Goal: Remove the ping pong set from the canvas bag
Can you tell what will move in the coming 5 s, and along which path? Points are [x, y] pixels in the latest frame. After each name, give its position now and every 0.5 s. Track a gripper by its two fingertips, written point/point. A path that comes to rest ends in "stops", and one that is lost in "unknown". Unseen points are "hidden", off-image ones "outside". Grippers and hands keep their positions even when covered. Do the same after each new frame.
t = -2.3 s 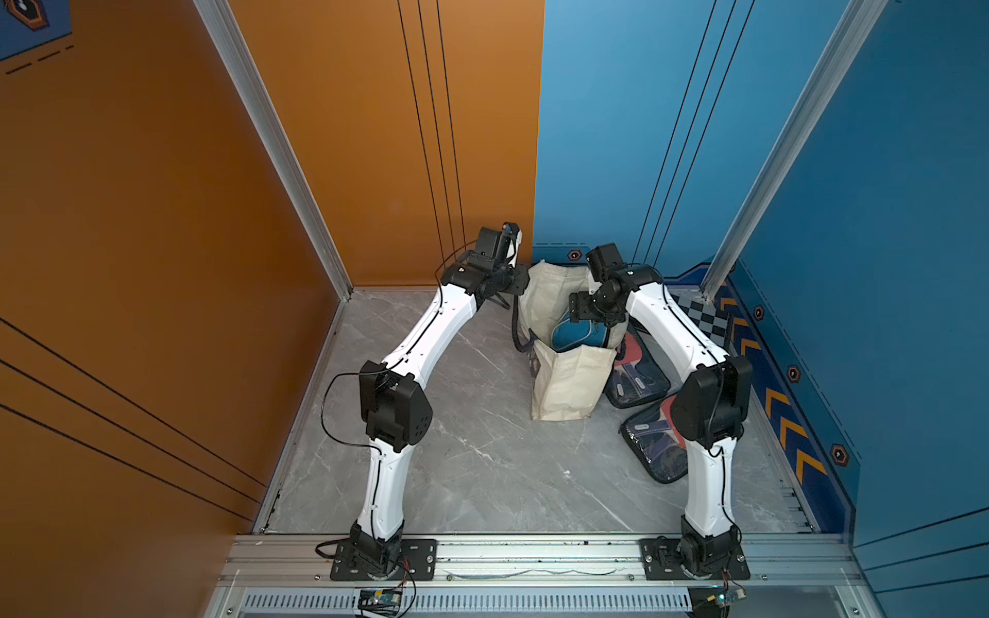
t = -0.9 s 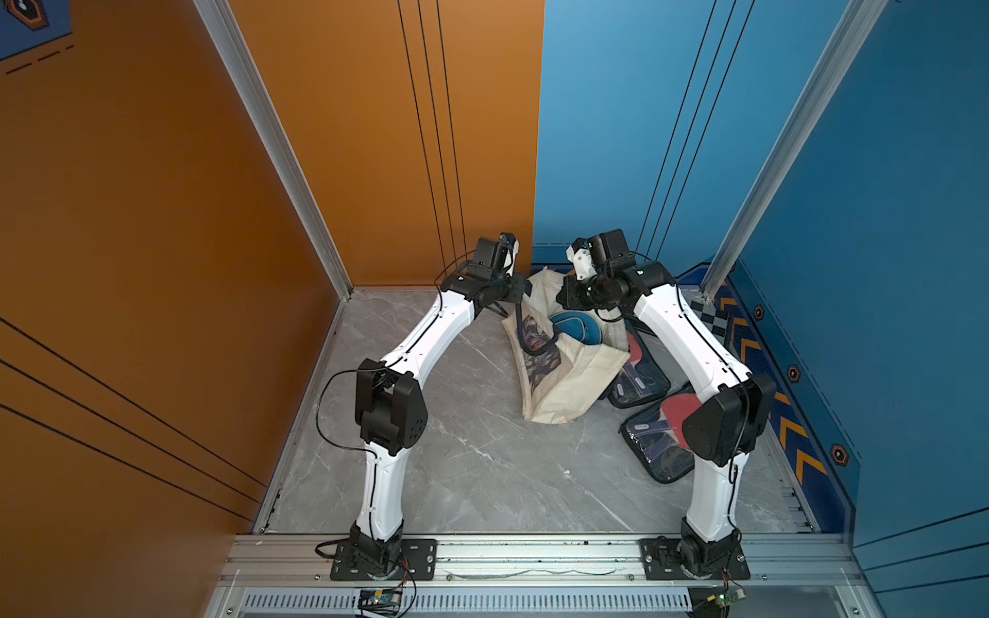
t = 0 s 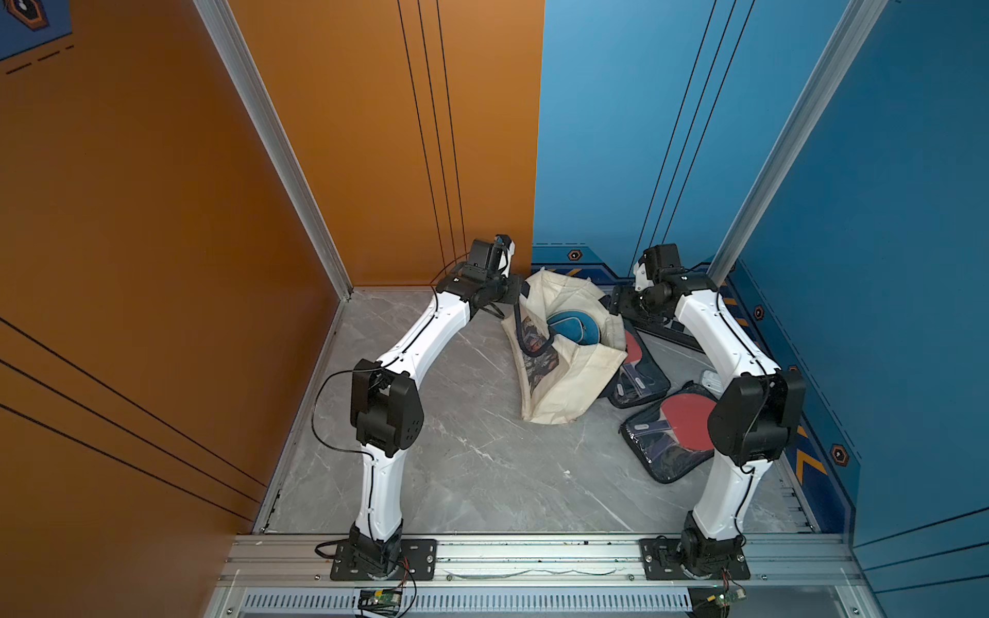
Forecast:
beige canvas tote bag: [562, 349] [567, 351] [539, 339] [536, 334] [535, 340] [533, 343] [535, 343] [540, 342] [547, 339] [552, 332] [556, 327]
blue ping pong paddle case: [569, 345] hidden [533, 332] [539, 328] [541, 334] [542, 339] [542, 342] [546, 343] [552, 343] [553, 338] [556, 317]
robot's left gripper: [514, 285]/[514, 285] [519, 271]/[519, 271] [499, 270]/[503, 269] [496, 277]/[511, 272] [516, 299]/[535, 289] [520, 313]/[537, 297] [518, 326]/[539, 305] [519, 339]/[533, 327] [539, 324]/[541, 323] [533, 316]/[536, 314] [534, 297]/[536, 294]
robot's right gripper: [608, 307]/[636, 314] [596, 320]/[602, 322] [566, 276]/[567, 276] [557, 280]/[558, 280] [560, 289]/[561, 289] [563, 284]/[564, 284] [557, 282]/[558, 282] [561, 280]/[561, 280] [561, 281]/[562, 281] [578, 275]/[579, 275] [580, 278]/[580, 278]

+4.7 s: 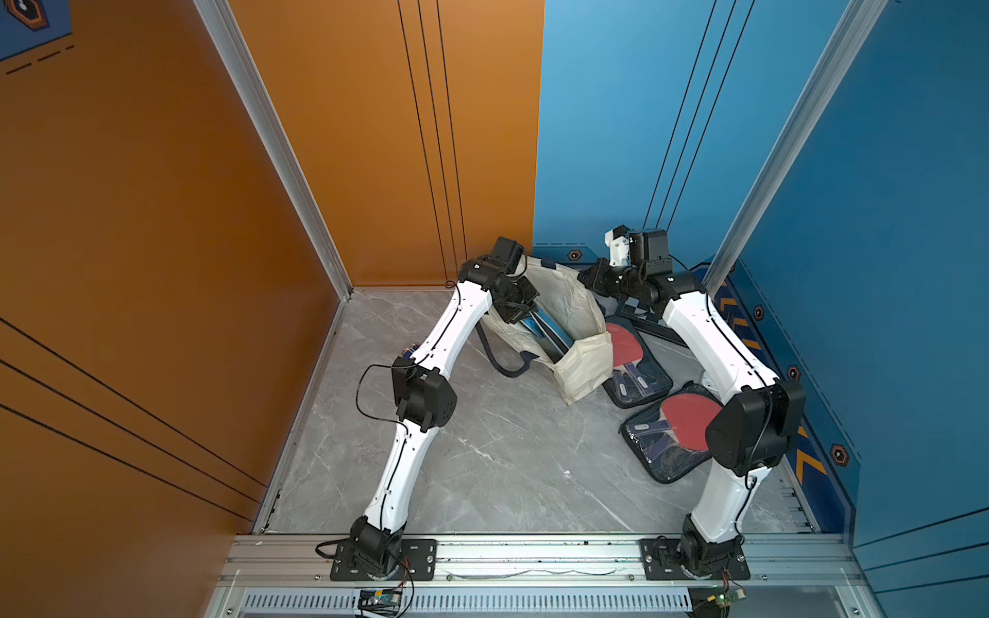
blue ping pong paddle case: [553, 335] [557, 304] [536, 255] [482, 244] [414, 290] [420, 371] [477, 343] [459, 318] [448, 335] [441, 340] [450, 346]
robot's left gripper: [533, 312]/[536, 309] [534, 285]/[536, 282] [516, 239]/[519, 236] [447, 234]/[449, 231] [391, 283]/[394, 280] [418, 339]/[422, 338] [460, 325]/[463, 325] [452, 301]/[454, 300] [426, 321]/[430, 319] [436, 345]/[440, 347] [461, 360]/[464, 362]
robot's right gripper: [580, 277]/[580, 277] [582, 278]/[583, 278] [595, 275]/[596, 276] [599, 275]/[600, 275] [599, 276]/[600, 276] [596, 276]/[597, 277] [596, 276]/[597, 277] [596, 277]/[597, 277] [596, 277]/[597, 277] [593, 277]/[594, 277] [604, 276]/[605, 276]

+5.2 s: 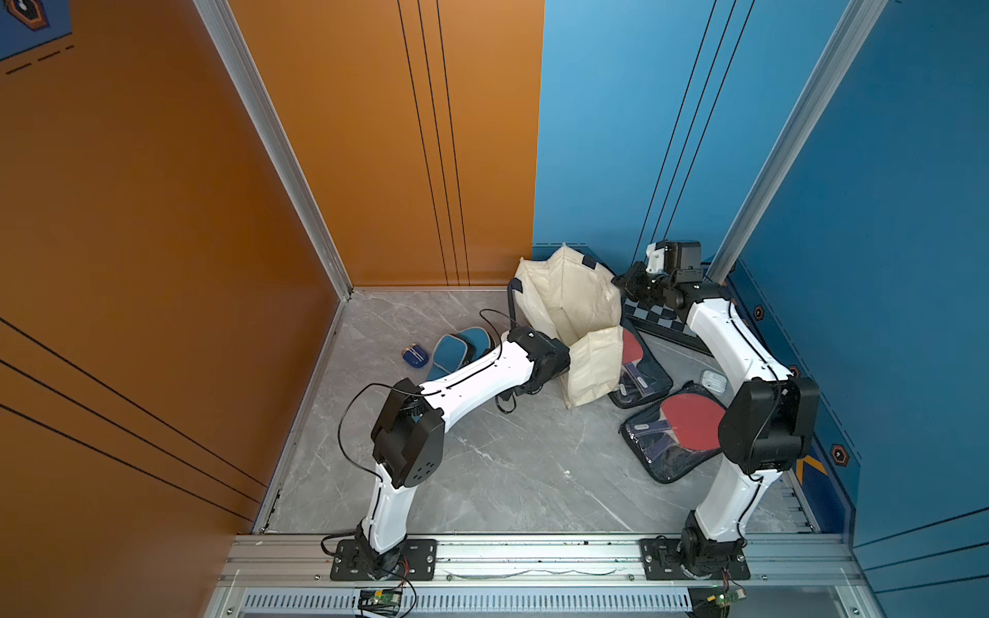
blue ping pong paddle case: [457, 357] [470, 382] [473, 388] stops
robot's left gripper: [471, 372]/[474, 374] [482, 393]/[485, 396] [499, 393]/[505, 399] [505, 386]/[522, 403] [492, 340]/[527, 356] [464, 310]/[508, 318] [406, 320]/[451, 323] [383, 375]/[425, 372] [378, 399]/[418, 395] [379, 391]/[418, 387] [380, 380]/[418, 377]
robot's right gripper: [613, 280]/[613, 281] [617, 277]/[617, 277] [617, 277]/[618, 277] [619, 277]/[619, 277] [616, 275]/[624, 283] [616, 261]/[640, 280] [651, 248]/[687, 259] [661, 309]/[702, 316] [658, 352]/[697, 358] [642, 366]/[680, 369] [636, 368]/[673, 370]

